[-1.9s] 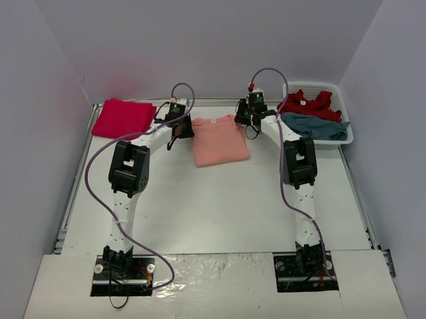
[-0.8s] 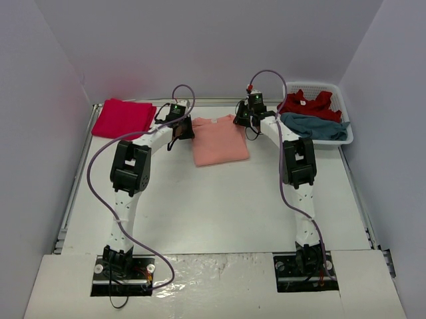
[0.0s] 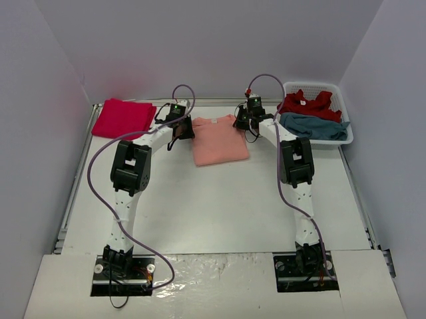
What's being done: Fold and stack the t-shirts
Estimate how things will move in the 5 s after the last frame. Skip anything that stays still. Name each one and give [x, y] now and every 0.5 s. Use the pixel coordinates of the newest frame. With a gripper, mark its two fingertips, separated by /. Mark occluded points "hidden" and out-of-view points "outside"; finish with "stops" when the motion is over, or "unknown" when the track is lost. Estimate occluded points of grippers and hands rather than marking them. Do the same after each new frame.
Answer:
robot's left gripper: [194, 135]/[194, 135] [194, 135]/[194, 135] [195, 135]/[195, 135] [196, 133]/[196, 133] [197, 130]/[197, 130] [198, 129]/[198, 129] [201, 130]/[201, 130] [207, 128]/[207, 128] stops
robot's right gripper: [234, 125]/[234, 125] [235, 125]/[235, 125] [236, 126]/[236, 126] [238, 123]/[238, 123] [240, 123]/[240, 123] [243, 123]/[243, 123] [246, 126]/[246, 126] [251, 127]/[251, 127] [247, 125]/[256, 126] [245, 131]/[253, 132] [244, 133]/[249, 134]

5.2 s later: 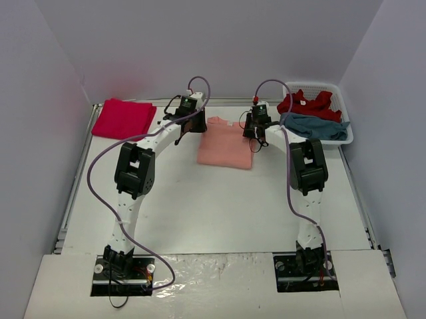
robot's left gripper: [206, 128]/[207, 128] [206, 129]/[207, 129] [205, 131]/[206, 131] [203, 129]/[203, 129] [206, 129]/[206, 129] [208, 127]/[208, 127] [208, 126]/[214, 127] [197, 126]/[206, 127] [173, 145]/[182, 144] [163, 162]/[172, 160] [165, 166]/[174, 164]
robot's right gripper: [245, 133]/[247, 134] [246, 133]/[246, 133] [244, 130]/[244, 130] [243, 129]/[243, 129] [246, 130]/[246, 130] [249, 131]/[249, 131] [248, 131]/[251, 132] [244, 128]/[257, 130] [220, 137]/[230, 136] [206, 141]/[206, 141] [203, 148]/[203, 148]

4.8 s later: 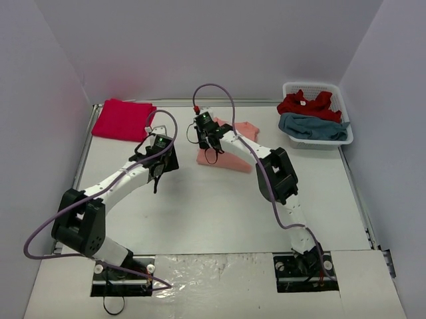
folded salmon pink t-shirt: [228, 145] [228, 145] [219, 153] [216, 156] stops
robot's left gripper: [163, 165]/[173, 163] [164, 169]/[173, 167] [161, 168]/[170, 166] [155, 168]/[164, 165] [153, 174]/[164, 170] [153, 180]/[164, 176] [154, 179]/[164, 175] [154, 182]/[164, 178] [152, 184]/[162, 180] [153, 187]/[166, 179] [169, 189]/[179, 178]
robot's right gripper: [203, 144]/[203, 144] [202, 153]/[202, 153] [199, 169]/[199, 169] [195, 164]/[203, 161] [195, 183]/[203, 177] [201, 188]/[208, 182] [201, 189]/[208, 183] [200, 187]/[207, 181] [202, 184]/[203, 183] [203, 182]/[203, 182] [203, 178]/[203, 178]

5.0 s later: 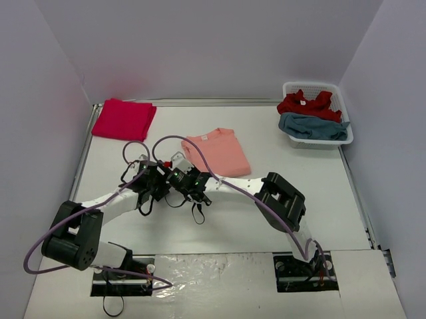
folded salmon pink t-shirt: [216, 156] [215, 158] [215, 158] [215, 158] [215, 158] [216, 158] [216, 158] [215, 158] [215, 158] [213, 157] [204, 154]
robot's left gripper: [169, 189]/[179, 178] [177, 183]/[183, 170] [189, 174]/[191, 162] [192, 172]/[196, 160] [191, 170]/[195, 164] [192, 169]/[194, 165] [193, 168]/[196, 165] [195, 169]/[196, 168] [196, 167]/[197, 167] [191, 157]/[191, 157] [183, 147]/[183, 147]
robot's right gripper: [203, 178]/[203, 178] [201, 178]/[201, 178] [202, 179]/[202, 179] [202, 178]/[202, 178] [202, 177]/[202, 177] [203, 177]/[203, 177] [203, 178]/[203, 178] [203, 178]/[203, 178] [201, 183]/[216, 173] [211, 183]/[229, 173] [217, 189]/[234, 180]

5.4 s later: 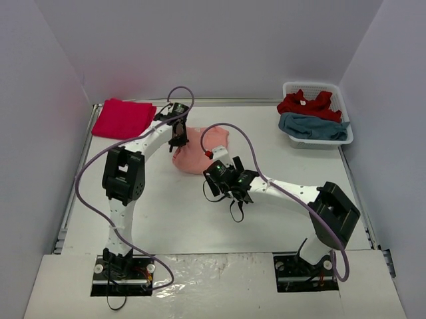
folded salmon pink t-shirt: [200, 151] [195, 147] [189, 142] [176, 133] [163, 125] [159, 121] [158, 118] [152, 116] [147, 114] [143, 112] [141, 111]
robot's left gripper: [180, 145]/[181, 145] [175, 133]/[176, 133] [171, 125]/[172, 126] [159, 112]/[159, 112] [146, 105]/[146, 105] [144, 101]/[145, 101] [142, 97]/[143, 97] [139, 93]/[139, 93] [136, 92]/[137, 92] [132, 87]/[133, 87] [128, 87]/[129, 87]
robot's right gripper: [219, 185]/[236, 178] [218, 188]/[235, 180] [219, 191]/[235, 183] [217, 193]/[233, 185] [212, 191]/[228, 183] [207, 189]/[223, 181] [203, 188]/[218, 180] [200, 187]/[216, 179] [198, 186]/[213, 178] [196, 185]/[211, 178] [195, 185]/[210, 178]

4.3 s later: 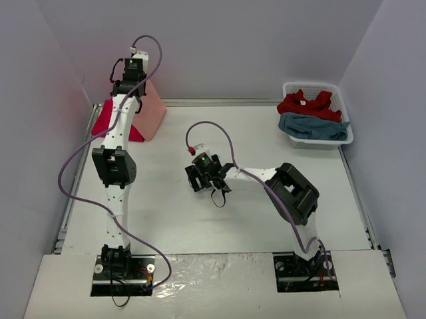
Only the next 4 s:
folded salmon pink t-shirt: [144, 112] [142, 111] [139, 110] [134, 108] [125, 107] [120, 113] [113, 118] stops
robot's left gripper: [134, 89]/[135, 89] [131, 87]/[131, 87] [124, 87]/[124, 87] [122, 87]/[122, 87] [108, 86]/[109, 86] [110, 93]/[112, 93] [95, 89]/[113, 89] [112, 77]/[139, 76] [116, 130]/[143, 129]
robot's right gripper: [197, 186]/[212, 178] [195, 185]/[211, 178] [194, 185]/[209, 177] [193, 185]/[208, 177] [192, 185]/[207, 177] [191, 185]/[206, 177] [191, 185]/[206, 176] [197, 186]/[215, 175] [222, 149]/[248, 144]

